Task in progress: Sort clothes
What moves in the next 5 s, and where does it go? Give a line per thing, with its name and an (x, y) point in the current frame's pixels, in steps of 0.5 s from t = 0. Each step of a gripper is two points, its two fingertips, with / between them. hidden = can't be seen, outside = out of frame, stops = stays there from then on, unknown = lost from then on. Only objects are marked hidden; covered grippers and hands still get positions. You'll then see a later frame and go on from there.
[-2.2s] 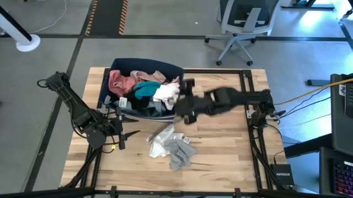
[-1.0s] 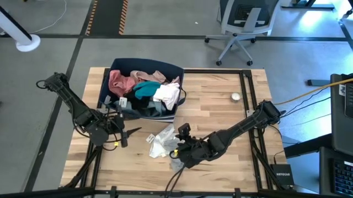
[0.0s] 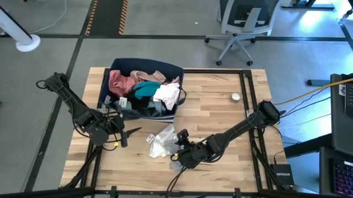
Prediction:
gray garment: (180, 153) (180, 153) (180, 153) (180, 153) (181, 151) (183, 146) (184, 143) (184, 142) (183, 141) (172, 122) (161, 104)
robot's right gripper: (178, 151)/(175, 143) (179, 155)/(176, 147) (176, 160)/(173, 153) (171, 164)/(169, 156) (173, 161)/(172, 154) (183, 150)/(183, 144) (187, 148)/(186, 141) (188, 145)/(188, 145) (186, 144)/(186, 143) (181, 138)/(181, 138) (173, 113)/(173, 113)

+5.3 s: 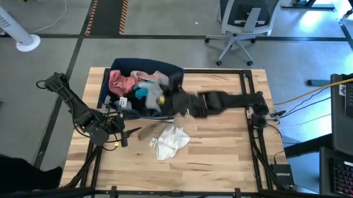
gray garment: (154, 92) (154, 87) (157, 85) (159, 84) (161, 84) (161, 84) (161, 84) (161, 84) (161, 84) (161, 84) hidden
white garment: (171, 142) (171, 142) (171, 142) (171, 142) (171, 142) (171, 142) (167, 140) (163, 140) (164, 147) (153, 137) (147, 94)
robot's right gripper: (161, 88)/(161, 87) (162, 79)/(162, 78) (161, 81)/(161, 77) (165, 104)/(162, 95) (177, 151)/(172, 144) (180, 149)/(176, 144) (172, 144)/(167, 139) (170, 142)/(167, 137) (170, 148)/(169, 147) (161, 135)/(160, 134) (155, 87)/(155, 85)

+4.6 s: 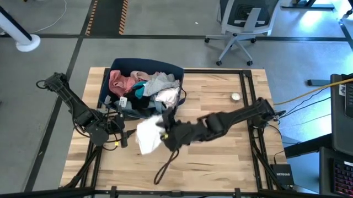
gray garment: (161, 84) hidden hidden (162, 83) (162, 83) (162, 83) (162, 83) (163, 81) (165, 73) (168, 64) (169, 63)
white garment: (150, 134) (147, 84) (150, 86) (152, 88) (153, 88) (153, 87) (153, 87) (153, 85) (156, 75) (165, 64) (167, 64)
navy striped laundry basket: (143, 90) (143, 90) (143, 90) (143, 90) (143, 90) (143, 90) (143, 90) (144, 87) (149, 78) (155, 72) (157, 71)
robot's left gripper: (140, 119)/(141, 128) (140, 119)/(141, 128) (140, 119)/(141, 128) (139, 120)/(140, 128) (131, 117)/(133, 126) (128, 137)/(125, 147) (133, 143)/(129, 152) (145, 116)/(146, 124) (154, 110)/(155, 118) (159, 101)/(162, 107) (149, 115)/(149, 123)
robot's right gripper: (158, 128)/(157, 126) (155, 84)/(155, 82) (159, 91)/(158, 83) (179, 101)/(177, 92) (193, 116)/(191, 110) (203, 119)/(203, 113) (205, 121)/(205, 116) stops

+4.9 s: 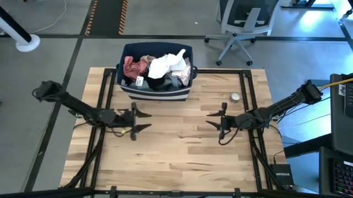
robot's left gripper: (152, 115)/(153, 123) (141, 111)/(142, 118) (142, 112)/(142, 119) (142, 114)/(143, 121) (140, 110)/(141, 117) (136, 106)/(136, 114) (136, 110)/(136, 117) (136, 110)/(136, 117) (136, 114)/(135, 121) (137, 111)/(136, 118) (137, 111)/(136, 118)
robot's right gripper: (206, 121)/(206, 116) (209, 123)/(209, 118) (219, 121)/(220, 115) (219, 117)/(220, 112) (219, 117)/(220, 112) (219, 117)/(220, 112) (219, 117)/(220, 112) (219, 122)/(220, 117) (217, 114)/(218, 109) stops

